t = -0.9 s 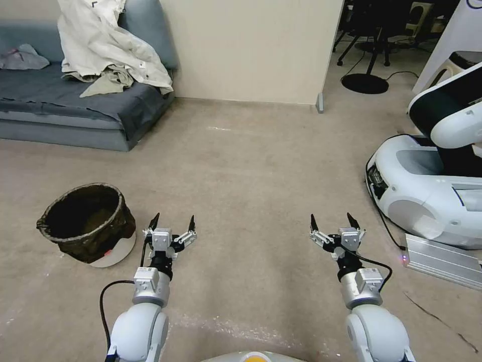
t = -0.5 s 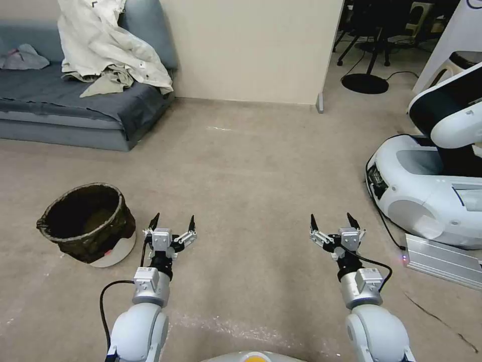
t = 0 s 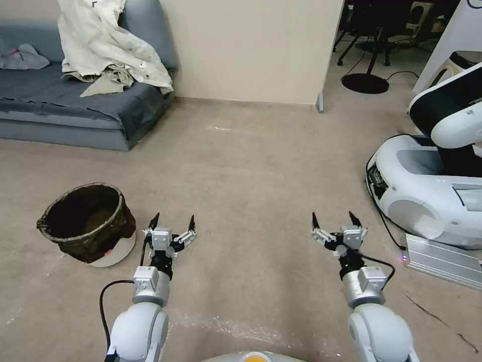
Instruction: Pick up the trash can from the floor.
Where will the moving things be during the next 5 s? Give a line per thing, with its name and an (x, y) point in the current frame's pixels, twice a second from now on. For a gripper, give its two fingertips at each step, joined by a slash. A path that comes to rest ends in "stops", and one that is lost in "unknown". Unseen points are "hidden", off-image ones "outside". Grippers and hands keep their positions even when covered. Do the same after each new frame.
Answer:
trash can with dark liner: (89, 225) (89, 225) (91, 223) (119, 210) (165, 195) (191, 188) (202, 186) (197, 192) (193, 209) (188, 230) (184, 246)
robot's left gripper: (159, 208)/(194, 208) (143, 193)/(180, 188) (143, 197)/(181, 193) (140, 200)/(178, 195) (133, 202)/(172, 196) (130, 203)/(169, 196) (127, 203)/(166, 196) (122, 204)/(162, 196) (118, 206)/(158, 197) (115, 207)/(155, 198) (113, 215)/(152, 204)
robot's right gripper: (355, 207)/(318, 208) (375, 197)/(333, 196) (373, 199)/(333, 197) (372, 198)/(332, 197) (368, 198)/(329, 197) (367, 196)/(327, 196) (363, 196)/(324, 197) (359, 196)/(321, 198) (354, 196)/(316, 199) stops

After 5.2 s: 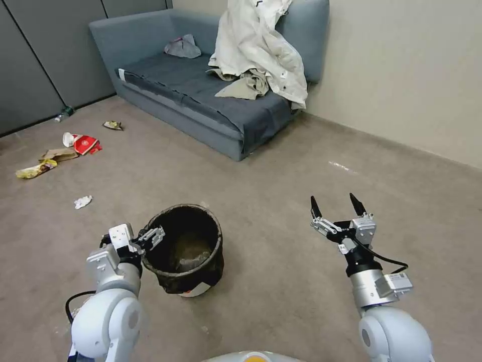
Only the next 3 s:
trash can with dark liner: (184, 250) (184, 250) (185, 249) (185, 249) (178, 228) (176, 221) (178, 222)
robot's left gripper: (119, 226)/(156, 213) (134, 249)/(165, 235) (145, 251)/(161, 242) (150, 248)/(151, 247) (139, 231)/(140, 230) (134, 218)/(135, 217) (139, 223)/(140, 222)

